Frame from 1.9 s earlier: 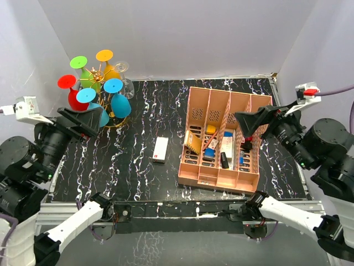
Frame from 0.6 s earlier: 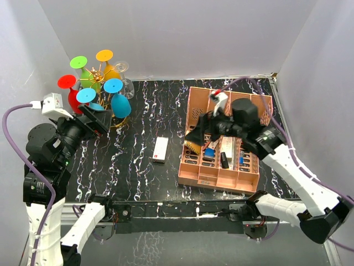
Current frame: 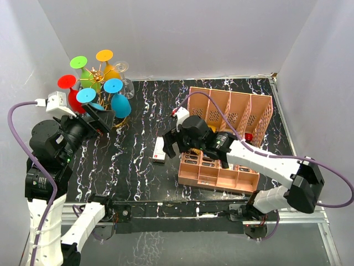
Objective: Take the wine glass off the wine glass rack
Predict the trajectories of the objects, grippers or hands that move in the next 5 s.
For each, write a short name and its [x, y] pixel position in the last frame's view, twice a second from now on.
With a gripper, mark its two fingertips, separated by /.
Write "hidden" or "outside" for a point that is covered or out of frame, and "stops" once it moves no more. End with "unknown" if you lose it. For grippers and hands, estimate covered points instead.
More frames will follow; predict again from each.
peach plastic desk organizer: [224, 138] [224, 138] [230, 133] [232, 131] stops
robot's left gripper: [95, 117]/[114, 111] [96, 118]/[115, 112] [97, 118]/[116, 111] [99, 118]/[117, 110] [101, 114]/[119, 102] [91, 83]/[112, 72] [61, 102]/[78, 85] [71, 105]/[81, 91] [76, 104]/[82, 94] [80, 104]/[84, 97] [80, 100]/[82, 96]
robot's right gripper: [163, 149]/[180, 139] [164, 141]/[181, 131] [181, 119]/[199, 115] [188, 111]/[206, 109] [184, 116]/[201, 112] [194, 127]/[210, 122] [197, 130]/[214, 126] [195, 124]/[213, 120] stops

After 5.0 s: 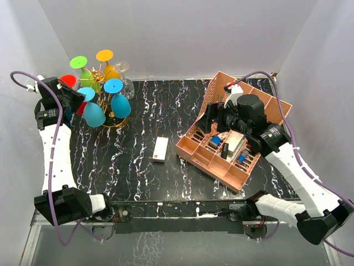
light blue wine glass: [92, 109] [88, 109] [85, 108] [86, 105] [86, 102] [81, 106] [66, 115] [79, 74] [123, 69] [150, 96] [158, 106]
robot's left gripper: [80, 100]/[82, 96] [79, 97]/[81, 94] [80, 93]/[81, 91] [83, 89]/[84, 88] [84, 84]/[84, 83] [76, 81]/[77, 81] [58, 101]/[58, 101] [56, 57]/[56, 57] [110, 56]/[110, 56] [130, 96]/[129, 96] [130, 101]/[130, 100]
robot's right gripper: [196, 122]/[214, 119] [196, 122]/[214, 119] [196, 122]/[214, 119] [196, 123]/[214, 119] [197, 122]/[215, 119] [197, 122]/[215, 119] [196, 123]/[214, 119] [192, 125]/[209, 122] [185, 117]/[197, 115] [175, 107]/[179, 109] [179, 108]/[175, 108]

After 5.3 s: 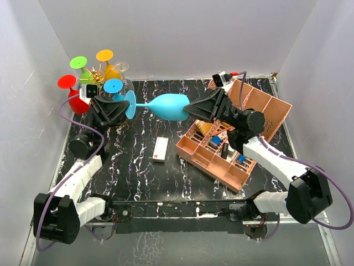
light blue wine glass: [161, 106] [172, 105] [179, 111] [177, 119] [183, 109] [185, 109] stops
robot's left gripper: [130, 100]/[130, 100] [140, 106]/[121, 104] [132, 113]/[127, 106] [119, 121]/[125, 109] [112, 122]/[123, 111] [108, 125]/[120, 114] [106, 126]/[119, 115] [105, 125]/[118, 114] [104, 121]/[119, 107] [107, 108]/[124, 95] [100, 96]/[112, 84]
robot's right gripper: [184, 106]/[181, 107] [192, 108]/[191, 108] [191, 117]/[192, 117] [176, 116]/[177, 116] [176, 109]/[177, 108] [183, 104]/[185, 103] [180, 107]/[184, 105] [173, 105]/[190, 100] [189, 120]/[207, 116] [194, 117]/[212, 111] [198, 117]/[216, 112]

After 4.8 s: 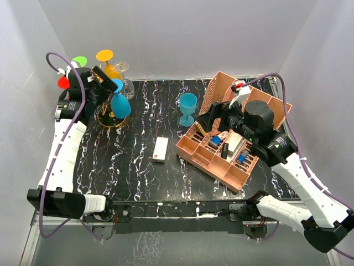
blue wine glass: [118, 100] [118, 100] [118, 100] [117, 100] [112, 101] [107, 100] [107, 100] [103, 100] [103, 102] [120, 103] [142, 99]
robot's left gripper: [101, 98]/[115, 84] [103, 92]/[112, 83] [106, 91]/[112, 84] [107, 88]/[110, 84] [106, 83]/[108, 82] [106, 80]/[107, 79] [104, 79]/[104, 79] [97, 81]/[97, 80] [93, 81]/[93, 80] [109, 83]/[109, 82] [123, 85]/[122, 85]
robot's right gripper: [197, 117]/[215, 112] [199, 117]/[217, 113] [199, 118]/[218, 113] [199, 118]/[218, 113] [199, 118]/[218, 113] [199, 118]/[218, 113] [200, 118]/[219, 113] [200, 118]/[219, 113] [199, 119]/[218, 114] [191, 123]/[207, 117] [174, 123]/[181, 121]

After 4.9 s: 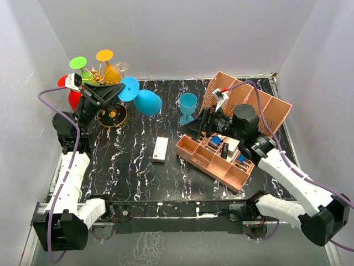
blue wine glass: [142, 98] [144, 102] [147, 105] [157, 109] [173, 120] [174, 127] [172, 122] [176, 118] stops
robot's left gripper: [124, 84]/[124, 83] [119, 94]/[118, 94] [117, 97]/[116, 97] [120, 99]/[116, 99] [133, 106]/[122, 99] [111, 105]/[115, 96] [109, 112]/[116, 101] [106, 114]/[115, 103] [105, 115]/[114, 104] [105, 115]/[114, 104] [102, 112]/[116, 100]
robot's right gripper: [179, 127]/[189, 124] [170, 113]/[169, 112] [169, 108]/[164, 106] [171, 110]/[170, 109] [189, 116]/[189, 115] [178, 134]/[179, 134] [166, 119]/[167, 119] [171, 119]/[172, 119] [170, 123]/[172, 122] [162, 122]/[177, 114] [176, 130]/[194, 121]

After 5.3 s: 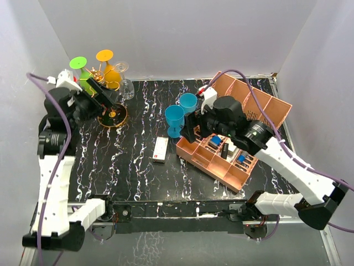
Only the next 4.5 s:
red wine glass: [76, 96] [76, 96] [76, 96] [76, 96] [76, 96] [72, 97] [68, 97] [65, 97] [64, 96] [69, 91]
robot's left gripper: [101, 103]/[117, 92] [90, 85]/[102, 70] [63, 82]/[71, 65] [53, 93]/[60, 76] [58, 94]/[64, 80] [62, 91]/[65, 83] [61, 85]/[63, 82] [61, 80]/[61, 79] [63, 78]/[63, 77] [66, 72]/[66, 72]

